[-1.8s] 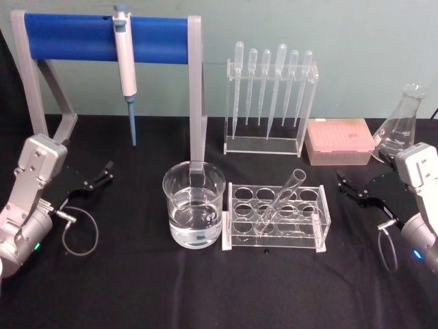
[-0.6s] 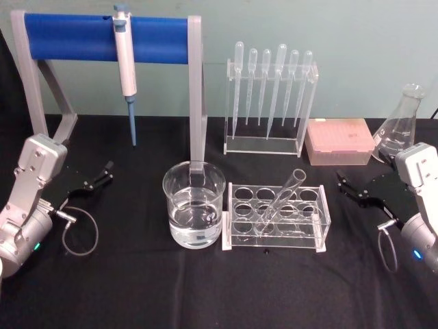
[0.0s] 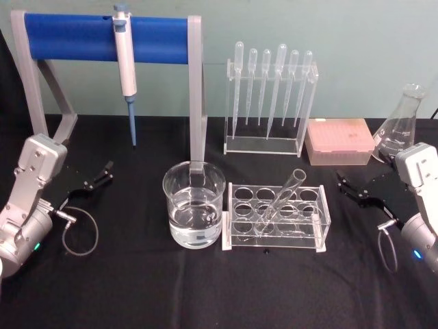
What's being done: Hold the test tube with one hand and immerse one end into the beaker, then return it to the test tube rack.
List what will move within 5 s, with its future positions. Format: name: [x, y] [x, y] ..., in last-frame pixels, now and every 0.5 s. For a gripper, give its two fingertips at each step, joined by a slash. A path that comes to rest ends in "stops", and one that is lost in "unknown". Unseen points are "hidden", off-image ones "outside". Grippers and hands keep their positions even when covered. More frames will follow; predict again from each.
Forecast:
glass test tube: [280, 202] [280, 202] [280, 202] [280, 202] [280, 202] [280, 202] [279, 202] [279, 202] [278, 203] [275, 204] [276, 191]
robot's right gripper: [341, 177]/[380, 156] [342, 162]/[383, 141] [358, 160]/[398, 136] [346, 216]/[372, 184] [309, 230]/[329, 191] [283, 226]/[302, 187] [272, 214]/[293, 177] [273, 210]/[290, 180] [279, 201]/[287, 188] [281, 199]/[286, 191] [284, 188]/[289, 179]

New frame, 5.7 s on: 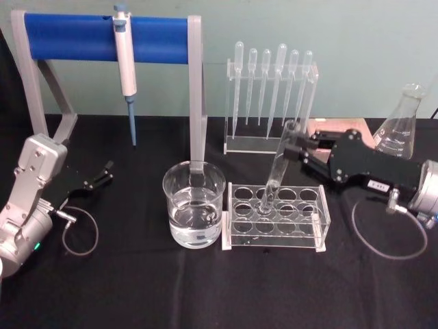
glass test tube: [279, 167] [284, 151] stops
robot's right gripper: [288, 153]/[292, 143] [293, 136]/[297, 126] stops

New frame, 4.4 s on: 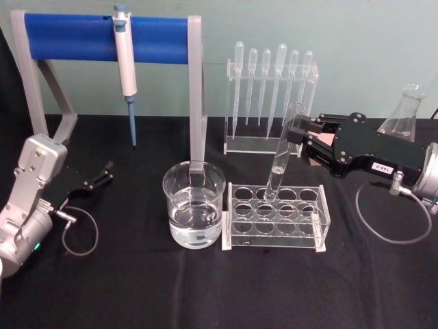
glass test tube: [284, 152] [284, 152] [284, 152] [284, 152] [267, 134] [231, 120] [213, 129] [208, 152] [205, 170] [204, 181] [203, 182]
robot's right gripper: [292, 136]/[296, 127] [292, 136]/[297, 127] [292, 136]/[297, 127] [292, 136]/[297, 127] [285, 120]/[289, 111] [232, 91]/[237, 82] [219, 111]/[224, 103] [211, 138]/[216, 128] [207, 158]/[212, 149] [206, 169]/[210, 160] [204, 171]/[209, 162]

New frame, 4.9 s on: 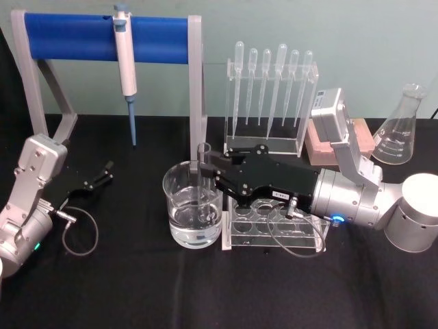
glass test tube: [204, 182] [201, 180] [199, 174] [198, 171] [198, 173] [198, 176] stops
robot's right gripper: [205, 172]/[209, 162] [202, 170]/[207, 160] [199, 163]/[204, 154] [199, 166]/[204, 158] [199, 171]/[204, 162] stops

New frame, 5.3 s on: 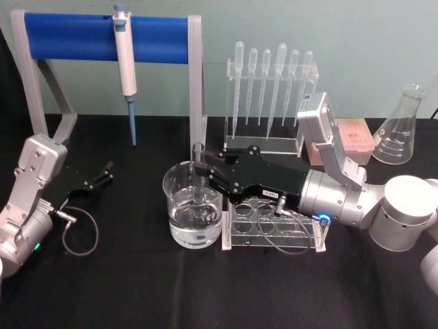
glass test tube: [198, 178] [198, 178] [198, 178] [198, 178] [198, 178] [198, 178] [198, 178] [195, 170] [194, 157] [203, 137] [230, 122]
robot's right gripper: [199, 170]/[204, 161] [199, 170]/[204, 161] [199, 170]/[204, 161] [199, 170]/[204, 161] [199, 170]/[204, 161] [199, 170]/[204, 161] [199, 170]/[204, 161] [194, 159]/[199, 150] [194, 144]/[199, 134] [206, 123]/[211, 112] [237, 108]/[243, 97]

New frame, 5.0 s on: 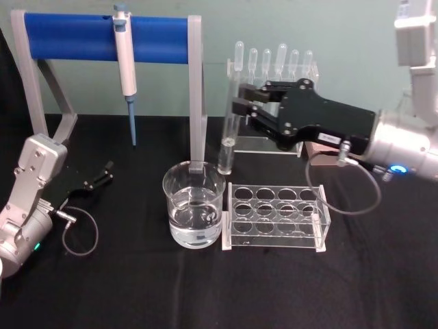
glass test tube: [230, 122] [269, 147] [275, 158] [276, 170] [272, 182] [270, 191] [269, 195] [269, 198] [269, 202] stops
robot's right gripper: [237, 108]/[243, 97] [276, 134]/[281, 123] [283, 150]/[289, 140] [281, 154]/[287, 144] [274, 171]/[279, 162] [274, 180]/[279, 170] [270, 188]/[276, 179] [271, 189]/[277, 179] [265, 194]/[278, 172] [277, 157]/[306, 118] [330, 131]/[371, 111]

